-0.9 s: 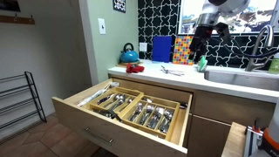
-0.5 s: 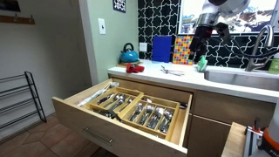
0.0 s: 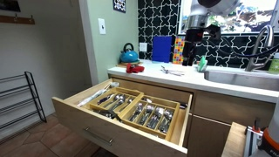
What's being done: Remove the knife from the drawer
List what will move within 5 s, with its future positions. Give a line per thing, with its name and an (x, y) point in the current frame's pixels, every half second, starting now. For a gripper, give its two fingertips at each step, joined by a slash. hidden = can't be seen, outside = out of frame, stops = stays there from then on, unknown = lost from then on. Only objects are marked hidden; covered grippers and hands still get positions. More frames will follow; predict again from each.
black-handled knife: (120, 119) (120, 119) (120, 119) (120, 119) (120, 119) (120, 119) (120, 119) (120, 119) (121, 121) (122, 120) (129, 108)
gripper: (190, 66)/(185, 66) (175, 84)/(167, 87) (155, 98)/(143, 102) (149, 102)/(137, 106) (146, 102)/(134, 107) (138, 109)/(126, 115) (131, 118)/(124, 122) (127, 122)/(122, 125) (125, 123)/(120, 126) (123, 122)/(121, 123) (126, 104)/(123, 106)

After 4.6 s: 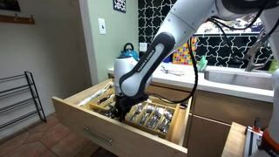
black-handled knife: (122, 120) (131, 106) (140, 91) (149, 77) (154, 72) (161, 67) (166, 69) (167, 72) stops
gripper: (123, 119)/(120, 121) (128, 101)/(126, 102) (140, 82)/(139, 84) (148, 77)/(146, 79) (150, 75)/(148, 76) (164, 65)/(162, 66) (168, 69)/(167, 70) (170, 73)/(168, 74) stops

